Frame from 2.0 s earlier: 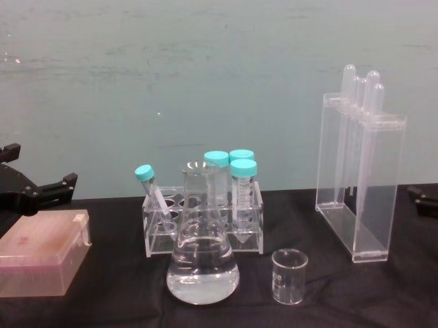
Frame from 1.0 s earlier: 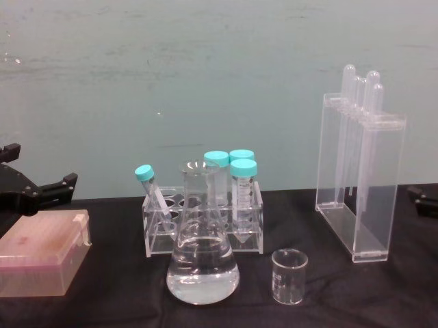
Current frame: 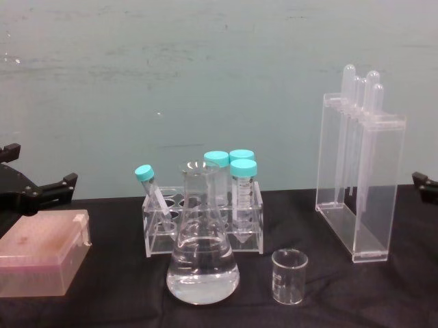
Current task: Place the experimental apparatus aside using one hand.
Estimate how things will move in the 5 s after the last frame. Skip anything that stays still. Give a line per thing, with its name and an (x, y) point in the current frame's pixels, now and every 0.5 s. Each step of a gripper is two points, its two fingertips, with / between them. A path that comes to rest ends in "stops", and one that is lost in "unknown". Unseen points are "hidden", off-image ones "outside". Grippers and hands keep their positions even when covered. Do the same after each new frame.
robot's right gripper: (419, 179)/outside (418, 169)/outside (396, 158)/outside (376, 144)/(434, 119) (362, 134)/(421, 115) (352, 127)/(412, 110) (348, 118)/(408, 103) (345, 118)/(404, 104) (339, 118)/(398, 105) stops

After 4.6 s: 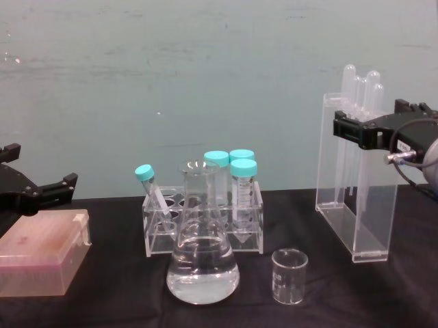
clear acrylic rack with droppers: (359, 169) (358, 169) (358, 168) (357, 168) (357, 168) (357, 168) (355, 168) (356, 167) (363, 164) (374, 158) (394, 154)
robot's right gripper: (340, 118)/(398, 106) (339, 119)/(396, 107) (339, 120)/(395, 109) (338, 121)/(395, 110) (339, 121)/(395, 110) (341, 120)/(392, 110) (349, 118)/(383, 111) (349, 117)/(383, 110) (356, 112)/(390, 105) (368, 105)/(402, 99) (391, 101)/(426, 95)

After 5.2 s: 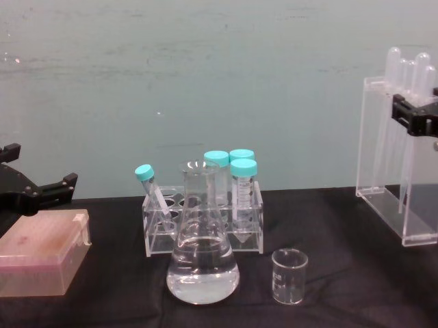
clear acrylic rack with droppers: (401, 153) (417, 149) (427, 147) (431, 147) (433, 150) (433, 154) (433, 158) (434, 161) stops
robot's right gripper: (400, 101)/(435, 94) (431, 98)/outside outside outside outside outside outside outside outside stops

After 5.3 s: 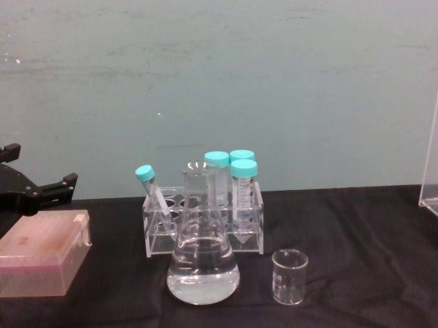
robot's right gripper: outside outside outside outside outside outside (402, 65)/outside (355, 107)/(402, 84) (330, 160)/(368, 134) (305, 189)/(337, 161) (288, 211)/(316, 177)

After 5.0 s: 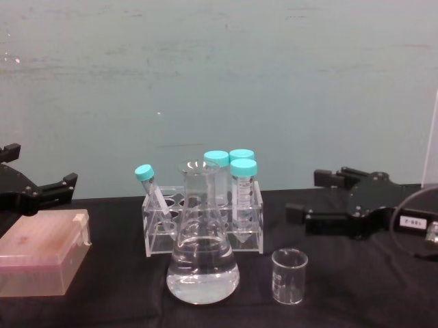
small glass beaker: (289, 276) (289, 276) (289, 276) (289, 276) (289, 276) (289, 276) (289, 276) (289, 276) (290, 273) (297, 259) (303, 246)
robot's right gripper: (288, 211)/(316, 177) (276, 239)/(299, 201) (266, 263)/(287, 222) (264, 263)/(284, 224) (263, 269)/(284, 230) (263, 277)/(282, 237) (261, 280)/(280, 240) (261, 278)/(280, 239) (262, 277)/(279, 241) (265, 268)/(275, 248) (268, 262)/(278, 242)

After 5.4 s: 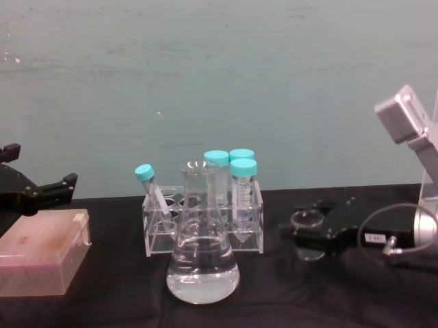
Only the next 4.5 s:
small glass beaker: (309, 234) (346, 184) (365, 171) (377, 174) (386, 179) (395, 184) (405, 188) (406, 192) (406, 196) (407, 197)
robot's right gripper: (285, 226)/(298, 210) (321, 175)/(339, 164) (344, 158)/(365, 149) (354, 159)/(376, 153) (365, 168)/(388, 161) (376, 170)/(400, 164) (389, 175)/(412, 169) (385, 178)/(408, 172) (386, 183)/(409, 177) (386, 185)/(409, 179)

